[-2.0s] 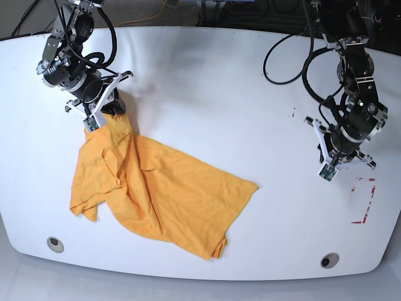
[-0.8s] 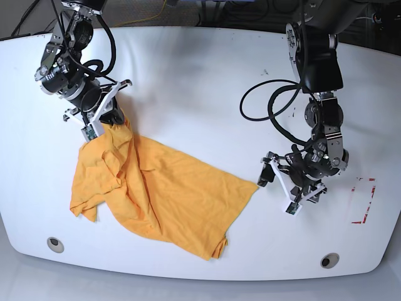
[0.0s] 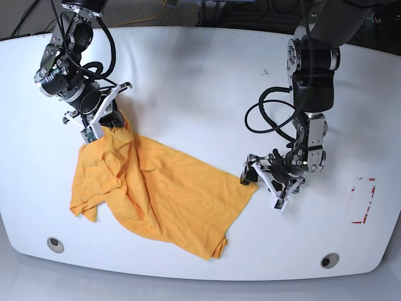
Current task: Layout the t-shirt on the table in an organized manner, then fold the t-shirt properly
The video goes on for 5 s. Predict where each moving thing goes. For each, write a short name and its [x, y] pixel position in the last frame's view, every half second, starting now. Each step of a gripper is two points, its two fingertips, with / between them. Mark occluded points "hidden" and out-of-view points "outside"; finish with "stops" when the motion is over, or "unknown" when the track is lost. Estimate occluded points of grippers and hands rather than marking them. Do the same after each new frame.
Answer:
orange t-shirt: [159, 189] [159, 189] [159, 189] [159, 189] [159, 189] [161, 189] [171, 184] [178, 180] stops
robot's left gripper: [268, 192]/[244, 185] [254, 195]/[230, 190] [249, 194]/[231, 189] [246, 193]/[235, 190] [247, 193]/[246, 193] [252, 195]/[250, 194] [280, 181]/[278, 180] [316, 162]/[314, 161] [329, 149]/[327, 148] [305, 162]/[303, 160] [297, 167]/[283, 158]
robot's right gripper: [121, 127]/[119, 127] [121, 127]/[119, 127] [120, 127]/[119, 127] [120, 126]/[119, 127] [121, 125]/[119, 126] [121, 125]/[119, 125] [123, 122]/[121, 123] [123, 118]/[121, 119] [109, 122]/[99, 124] [106, 138]/[73, 140] [85, 130]/[53, 128]

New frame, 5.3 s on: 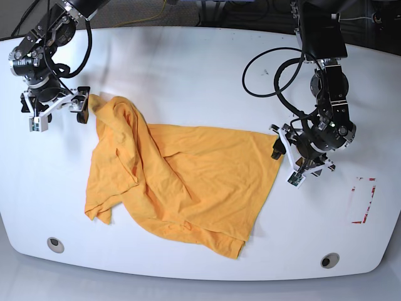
robot's left gripper: [291, 171]/[275, 160] [294, 169]/[268, 158] [286, 160]/[259, 149] [280, 158]/[258, 150] [260, 153]/[246, 147] [258, 150]/[250, 146] [255, 148]/[254, 147] stops
robot's right gripper: [83, 124]/[51, 122] [84, 119]/[52, 118] [84, 117]/[52, 116] [84, 117]/[52, 116] [84, 117]/[52, 116] [84, 117]/[52, 116] [68, 116]/[39, 109] [86, 100]/[60, 95] [93, 101]/[77, 91] [92, 108]/[80, 99] [95, 113]/[84, 104]

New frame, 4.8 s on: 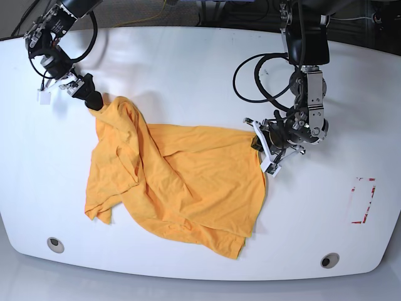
orange t-shirt: [175, 177] [175, 177] [175, 177] [175, 177] [175, 177] [175, 175] [175, 178] [168, 190] [163, 211] [169, 232] [179, 228]
robot's left gripper: [256, 148]/[254, 147] [256, 148]/[254, 147] [256, 148]/[254, 147] [256, 148]/[254, 147] [256, 148]/[254, 147] [257, 149]/[255, 148] [270, 179]/[268, 178] [277, 219]/[275, 218] [294, 277]/[292, 275] outside [329, 292]/[327, 291]
robot's right gripper: [96, 110]/[84, 101] [94, 115]/[82, 108] [101, 113]/[89, 106] [111, 113]/[101, 107] [107, 111]/[105, 110] [93, 121]/[93, 121] [72, 137]/[72, 137] [48, 172]/[47, 172] [34, 219]/[34, 219] [28, 260]/[27, 260] [35, 235]/[34, 235]

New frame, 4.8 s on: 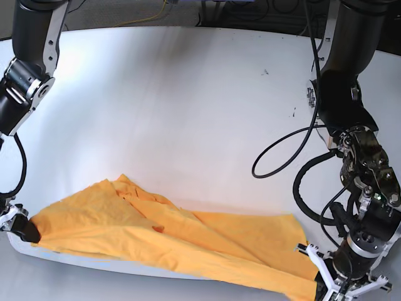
orange t-shirt: [179, 236] [180, 215] [182, 194] [183, 181] [185, 173] [185, 187] [192, 194] [196, 195] [199, 194] stops
robot's left gripper: outside [324, 276]/[321, 275] [314, 226]/[312, 225] [302, 182]/[300, 181] [303, 191]/[301, 190] [305, 219]/[303, 218] [320, 221]/[318, 220] [322, 212]/[320, 211] [322, 213]/[320, 212] [321, 211]/[319, 210] [319, 205]/[317, 204]
robot's right gripper: [33, 245]/[32, 245] [31, 220]/[30, 220] [46, 178]/[46, 178] [79, 137]/[78, 136] [71, 161]/[70, 161] [74, 208]/[74, 208] [96, 232]/[96, 232] [114, 260]/[102, 259] [95, 217]/[68, 216] [110, 170]/[85, 169] [115, 187]/[90, 186]

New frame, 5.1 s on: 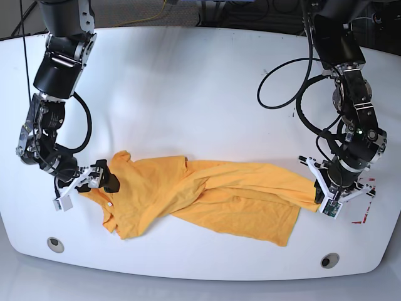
orange t-shirt: [199, 194] [199, 194] [199, 194] [199, 194] [199, 194] [199, 194] [197, 195] [189, 220] [186, 252] [195, 267] [203, 267]
robot's left gripper: [319, 205]/[317, 204] [319, 206]/[317, 205] [319, 205]/[317, 205] [319, 205]/[317, 205] [319, 206]/[317, 205] [319, 205]/[317, 205] [319, 207]/[317, 206] [331, 258]/[328, 257] outside outside outside
robot's right gripper: [115, 192]/[90, 191] [123, 192]/[103, 187] [128, 184]/[110, 178] [130, 185]/[112, 179] [135, 184]/[125, 181] [131, 186]/[131, 186] [106, 207]/[105, 207] [72, 249]/[72, 249] outside outside outside

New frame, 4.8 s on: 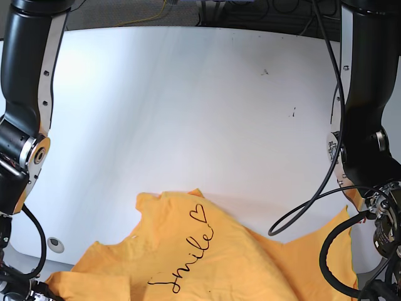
orange t-shirt: [204, 270] [202, 263] [195, 251] [191, 213] [187, 186] [192, 167] [204, 149] [204, 160] [197, 195] [190, 229] [177, 236]
robot's left gripper: outside outside outside [323, 259]/[320, 257] [302, 184]/[301, 183] [294, 122]/[292, 121] [308, 90]/[307, 89] [313, 110]/[312, 109] [304, 222]/[302, 221] outside outside
robot's right gripper: outside outside [41, 293]/[40, 293] [59, 233]/[59, 233] [80, 181]/[80, 181] [103, 129]/[103, 129] [108, 99]/[108, 99] [106, 122]/[106, 122] [80, 209]/[80, 209] [45, 267]/[45, 267] outside

